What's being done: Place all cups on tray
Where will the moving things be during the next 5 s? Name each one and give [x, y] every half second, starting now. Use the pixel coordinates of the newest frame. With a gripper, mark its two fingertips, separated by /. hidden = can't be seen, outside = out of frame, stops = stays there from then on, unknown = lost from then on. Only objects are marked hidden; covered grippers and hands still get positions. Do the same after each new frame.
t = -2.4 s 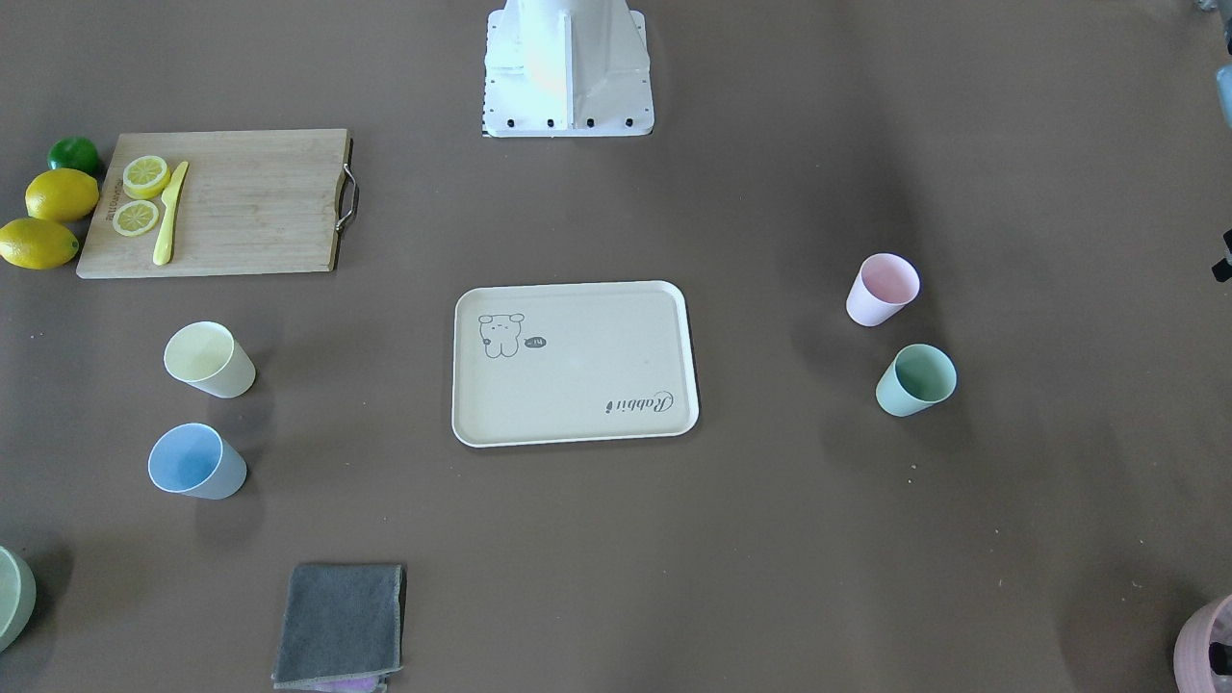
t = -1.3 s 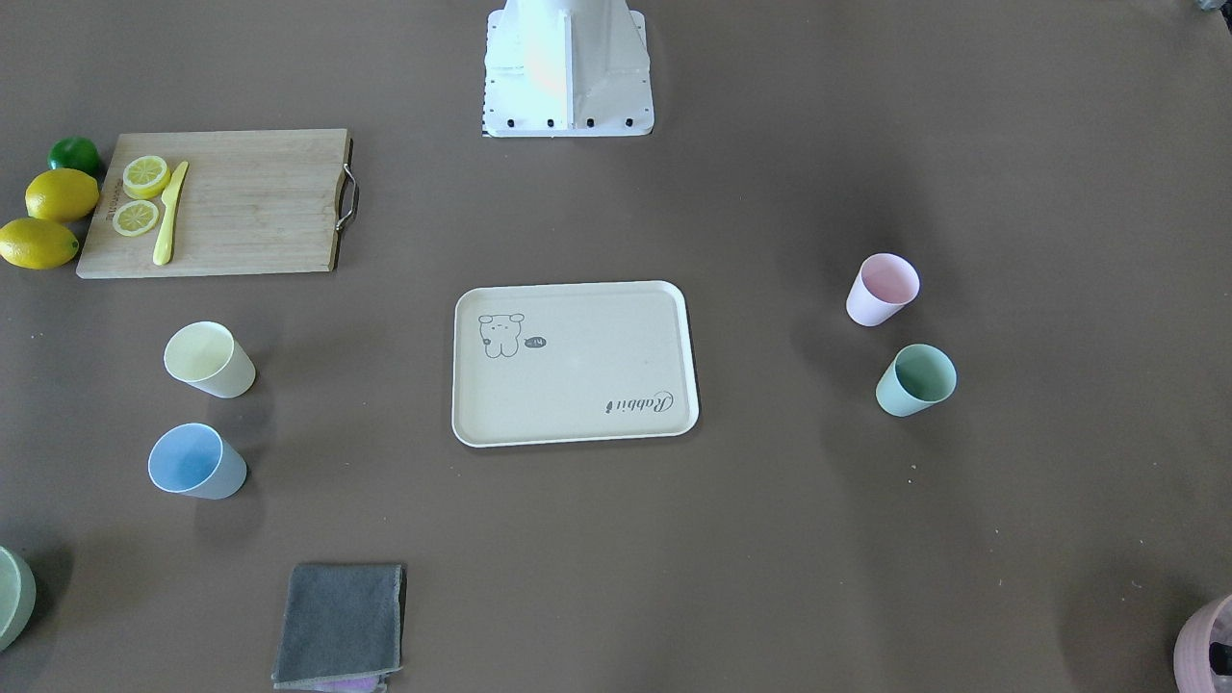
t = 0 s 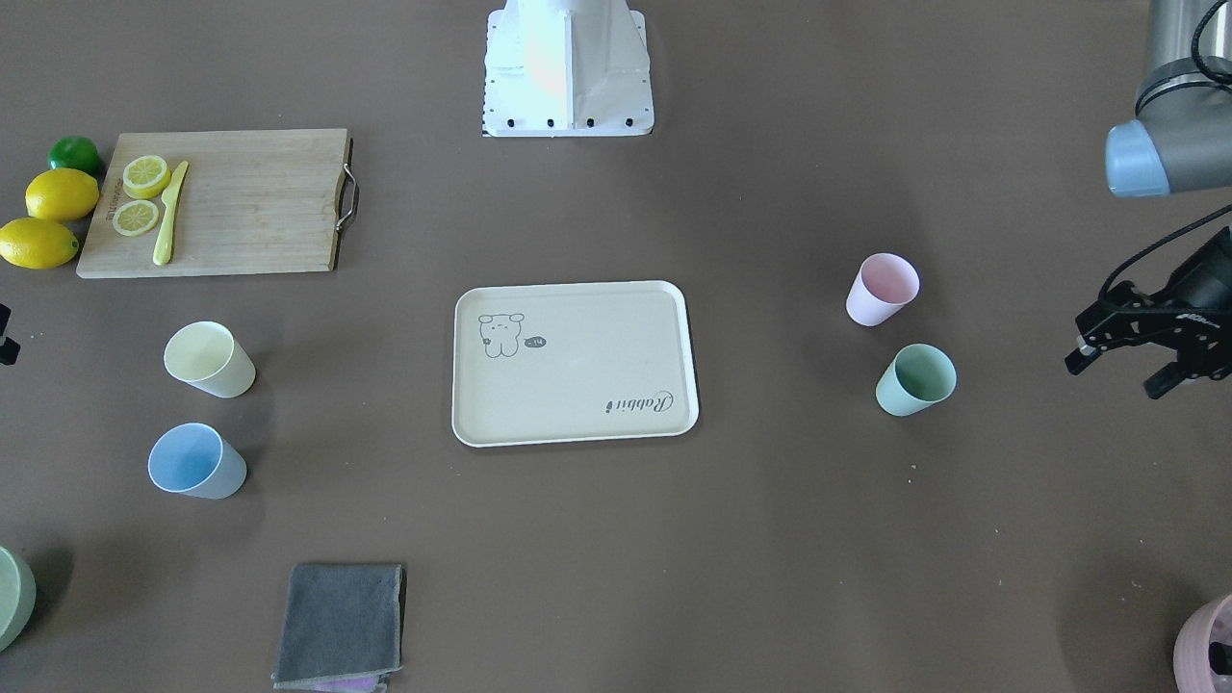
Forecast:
green cup: [916, 379] [916, 379] [916, 379] [911, 375] [879, 371] [783, 368] [687, 366] [679, 372] stops
robot's left gripper: [1151, 392]/[1076, 370] [1015, 397]/[947, 378] [982, 389]/[940, 378] [959, 375]/[958, 374] [940, 366]/[939, 366] [835, 351]/[834, 351] [727, 359]/[727, 359] [700, 372]/[699, 372] [711, 365]/[675, 360] [870, 337]/[792, 319] [944, 327]/[864, 306]
robot's right gripper: [9, 356]/outside [58, 362]/outside [60, 362]/outside [60, 362]/outside [59, 362]/outside [59, 362]/outside [59, 362]/outside [62, 362]/outside [69, 367]/outside [109, 409]/[16, 420] [161, 448]/[81, 456]

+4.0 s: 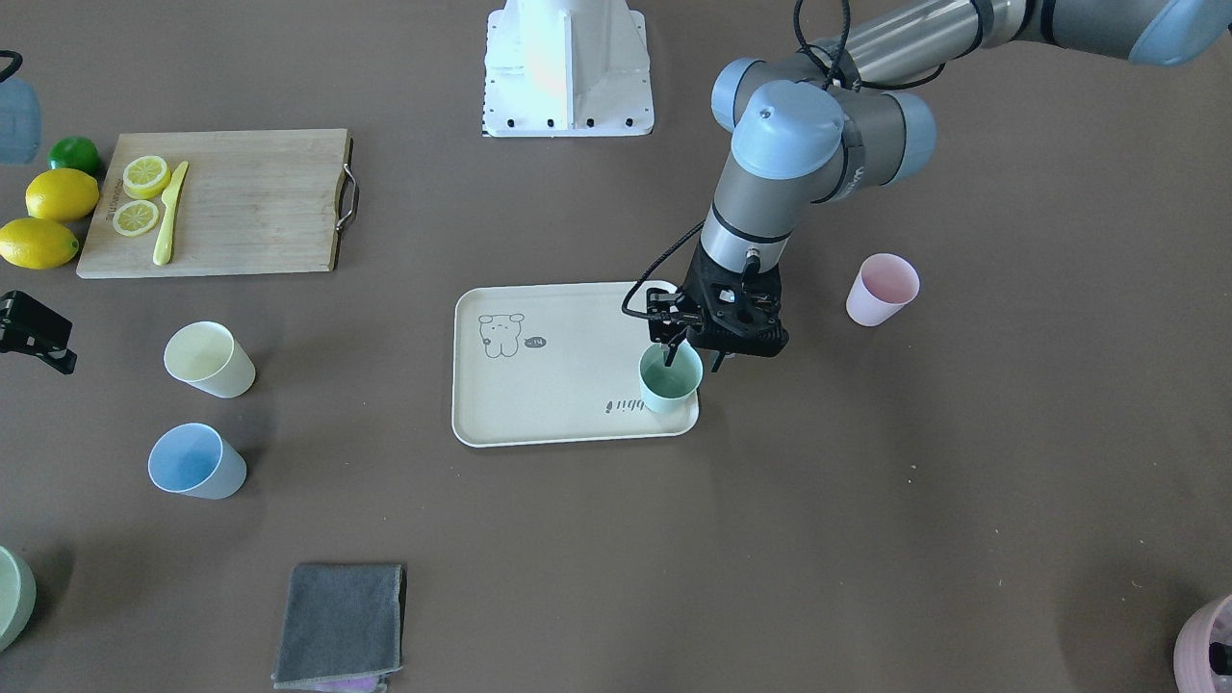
blue cup: [196, 462] [196, 462] [196, 462] [210, 463] [228, 463] [282, 448] [381, 413] [481, 377] [497, 373] stops
robot's left gripper: [711, 365]/[675, 360] [870, 337]/[792, 319] [944, 327]/[864, 306] [948, 326]/[867, 305] [951, 326]/[870, 306] [979, 318]/[900, 300] [1037, 287]/[961, 272] [1065, 283]/[990, 269] [1071, 279]/[996, 267] [1050, 270]/[981, 261] [982, 274]/[920, 268]
robot's right gripper: [69, 367]/outside [109, 409]/[16, 420] [161, 448]/[81, 456] [180, 452]/[113, 457] [170, 457]/[167, 457] [256, 456]/[254, 456] [397, 398]/[395, 398] [464, 364]/[463, 364] [489, 367]/[457, 366] [460, 363]/[381, 365] [362, 335]/[276, 342]

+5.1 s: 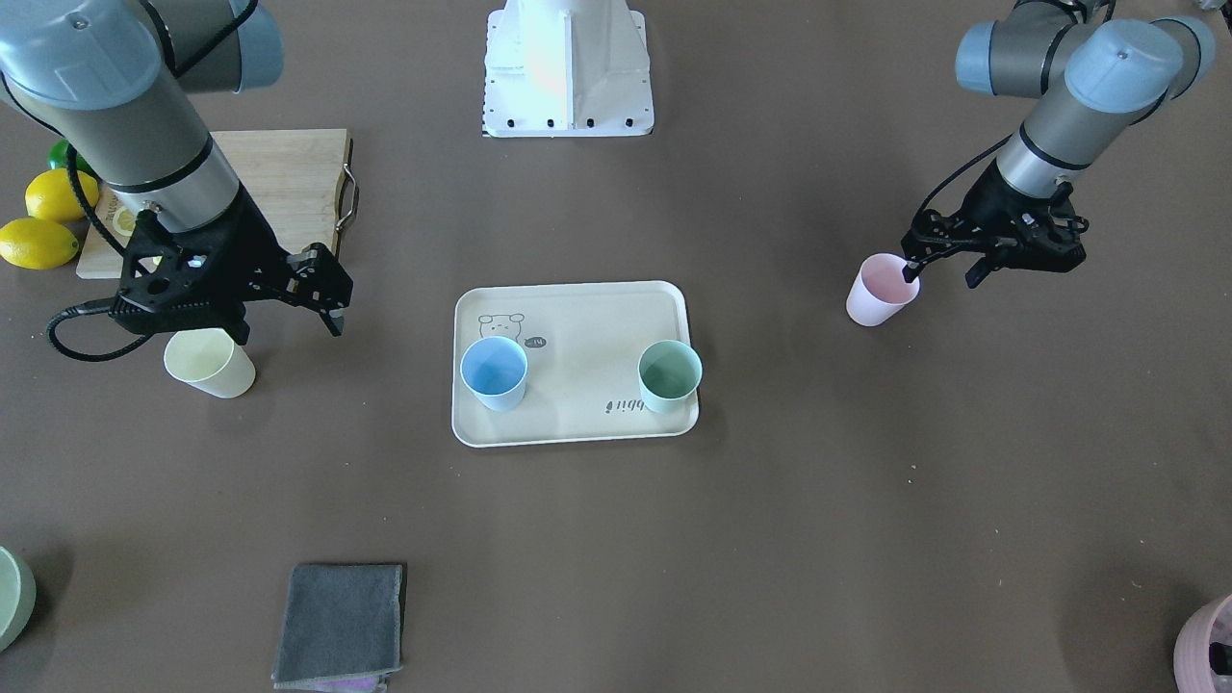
pink cup: [882, 289] [859, 287] [837, 285] [808, 284] [733, 288] [658, 292] [654, 300] stops
pale yellow cup: [210, 360] [210, 360] [210, 360] [210, 360] [210, 360] [210, 360] [210, 360] [210, 360] [210, 360] [227, 358] [284, 347]
robot's left gripper: [968, 282]/[908, 277] [930, 293]/[897, 290] [891, 287]/[889, 287] [831, 287]/[829, 287] [727, 285]/[725, 285] [680, 292]/[678, 292] [705, 288]/[668, 286] [800, 268]/[721, 261] [811, 268]/[731, 260] [818, 272]/[738, 265] [837, 280]/[756, 272]
robot's right gripper: [337, 330]/[250, 339] [286, 327]/[198, 336] [255, 326]/[166, 335] [196, 325]/[107, 334] [162, 317]/[74, 328] [155, 318]/[68, 327] [157, 326]/[70, 334] [176, 356]/[97, 364] [191, 353]/[125, 359] [180, 354]/[163, 356] [250, 344]/[248, 344]

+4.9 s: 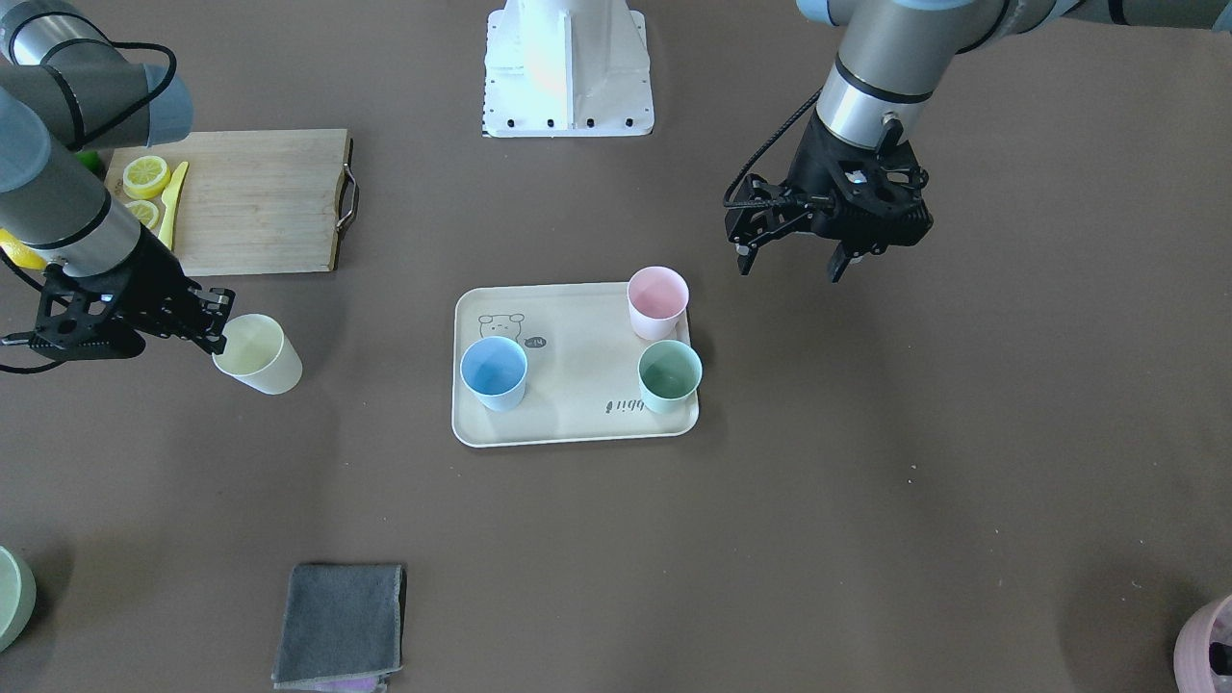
pale yellow cup: [256, 354] [356, 330] [457, 305] [488, 300] stops
robot's left gripper: [829, 277]/[748, 270] [879, 291]/[797, 283] [949, 311]/[866, 302] [959, 314]/[876, 306] [1038, 312]/[953, 302] outside/[1179, 263] outside outside outside outside outside
robot's right gripper: [219, 348]/[217, 348] [351, 324]/[349, 324] [443, 296]/[442, 296] [473, 288]/[459, 287] [461, 305]/[400, 306] [313, 336]/[229, 347] [55, 333]/outside outside outside stops

